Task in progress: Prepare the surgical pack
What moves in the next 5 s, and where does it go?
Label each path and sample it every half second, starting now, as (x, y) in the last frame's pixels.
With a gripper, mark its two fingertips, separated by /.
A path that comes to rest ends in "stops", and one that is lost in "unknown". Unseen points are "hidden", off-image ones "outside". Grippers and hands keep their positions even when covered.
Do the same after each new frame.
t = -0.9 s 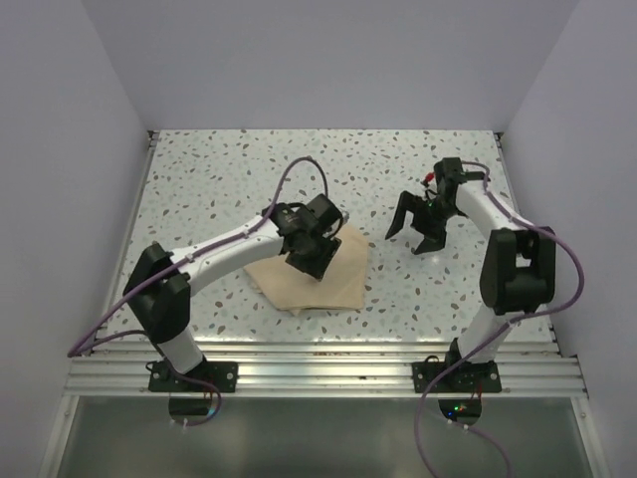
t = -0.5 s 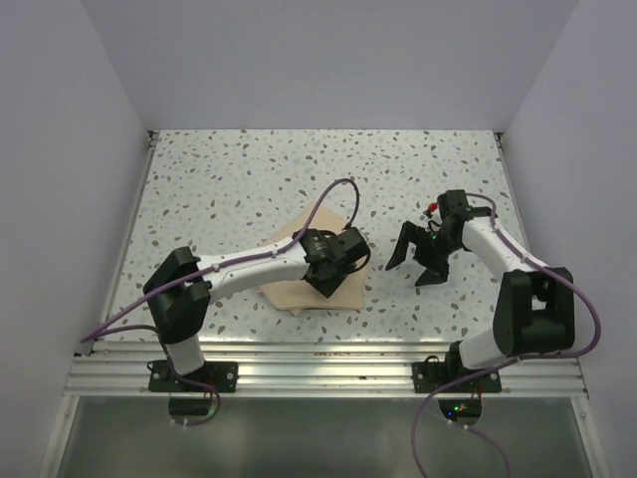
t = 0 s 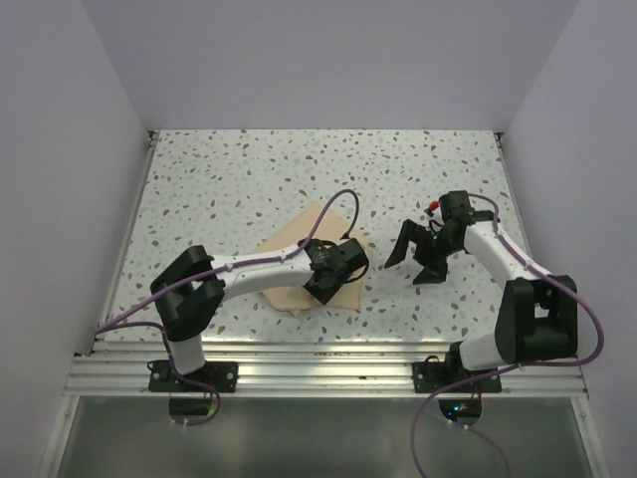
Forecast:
beige folded cloth pack: (312, 262) (310, 260) (309, 259) (307, 258) (301, 255) (290, 253) stops
robot's left gripper: (302, 279)/(318, 293) (305, 280)/(311, 285) (311, 279)/(311, 279) (312, 277)/(312, 278) (310, 273)/(310, 273) (298, 271)/(298, 271) (301, 263)/(315, 275) (304, 253)/(320, 265) (307, 253)/(318, 261) (310, 255)/(312, 257) (308, 252)/(310, 254)
robot's right gripper: (386, 266)/(412, 281) (382, 273)/(408, 289) (357, 273)/(370, 283) (336, 272)/(337, 274) (317, 265)/(318, 266) (301, 252)/(303, 255) (314, 251)/(319, 256) (342, 255)/(346, 257) (336, 257)/(337, 258) (314, 259)/(314, 259) (294, 259)/(294, 259)

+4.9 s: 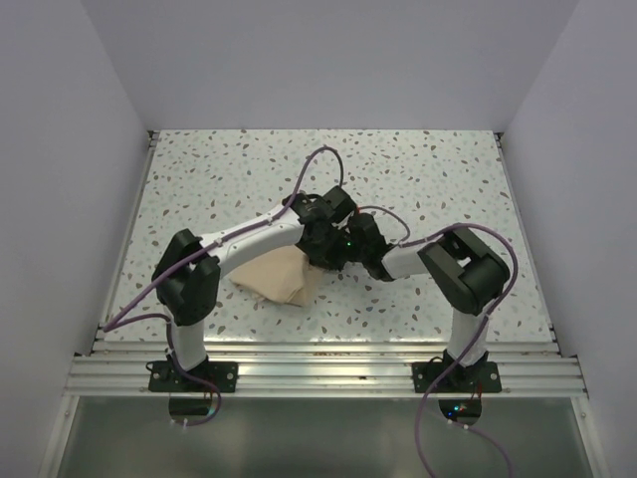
beige folded cloth pack: (288, 255) (288, 255) (289, 256) (292, 257) (294, 258) (295, 258) (296, 259) (296, 259) (297, 258) (300, 258) (307, 253)
robot's left gripper: (310, 253)/(312, 254) (310, 252)/(312, 253) (314, 253)/(316, 254) (315, 255)/(317, 256) (316, 260)/(324, 267) (313, 254)/(316, 256) (318, 285)/(318, 285) (300, 293)/(300, 293) (242, 283)/(242, 283) (245, 311)/(245, 311) (266, 292)/(266, 292)
robot's right gripper: (302, 259)/(302, 259) (301, 260)/(301, 260) (321, 255)/(321, 255) (311, 247)/(311, 247) (333, 249)/(333, 249) (349, 238)/(349, 238) (325, 240)/(325, 241) (332, 257)/(332, 257) (346, 245)/(346, 245) (348, 250)/(348, 250) (354, 258)/(355, 258)

